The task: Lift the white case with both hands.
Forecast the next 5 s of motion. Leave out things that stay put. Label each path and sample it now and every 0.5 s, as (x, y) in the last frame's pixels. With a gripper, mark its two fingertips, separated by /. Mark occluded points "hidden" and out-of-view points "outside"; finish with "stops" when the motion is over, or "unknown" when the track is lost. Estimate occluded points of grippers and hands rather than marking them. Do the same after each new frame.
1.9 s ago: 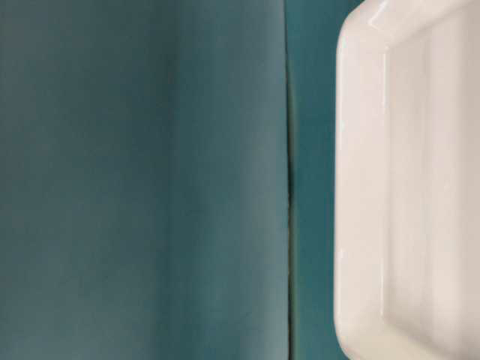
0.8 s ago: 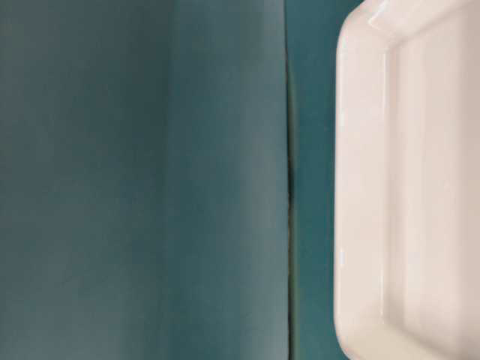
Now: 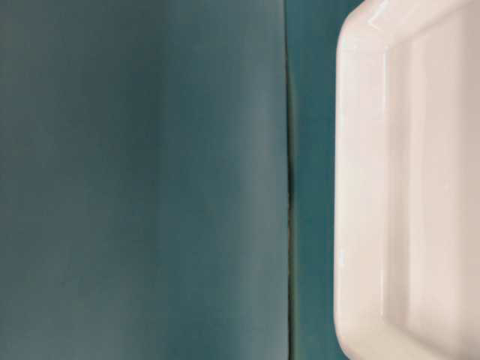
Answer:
white plastic case: (426, 184) (426, 184) (426, 184) (426, 184) (426, 184) (426, 184) (425, 184) (424, 184) (407, 181) (357, 176) (260, 174)
left gripper: outside outside outside outside outside outside (385, 358)/(383, 358) (394, 358)/(389, 358) (378, 358)/(370, 358) (299, 358)/(294, 358) outside

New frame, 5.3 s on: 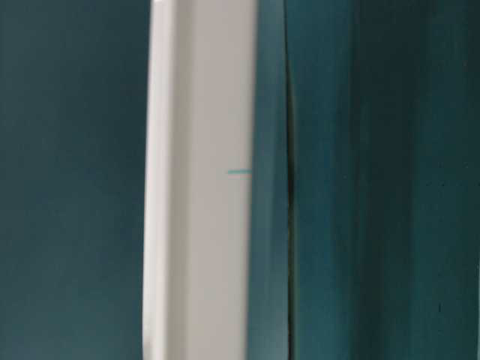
white plastic case: (199, 173) (80, 165) (7, 146) (5, 137) (3, 129) (3, 121) (123, 150) (268, 169) (341, 187) (382, 179) (408, 174)
left gripper: outside outside outside outside outside outside outside (222, 358)/(217, 358) outside outside (390, 357)/(383, 358)

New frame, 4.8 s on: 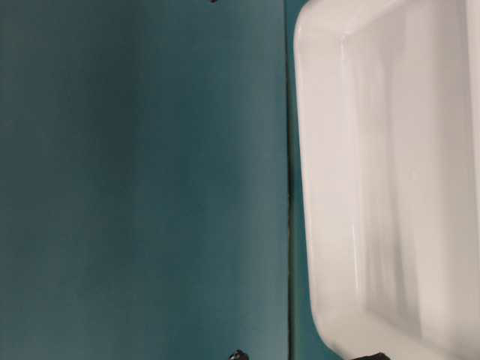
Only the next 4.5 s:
white plastic case: (405, 174) (413, 174) (423, 180) stops
left gripper: (389, 357)/(382, 358) (391, 356)/(384, 358) (384, 352)/(377, 358) (342, 343)/(337, 358) outside outside outside outside outside outside

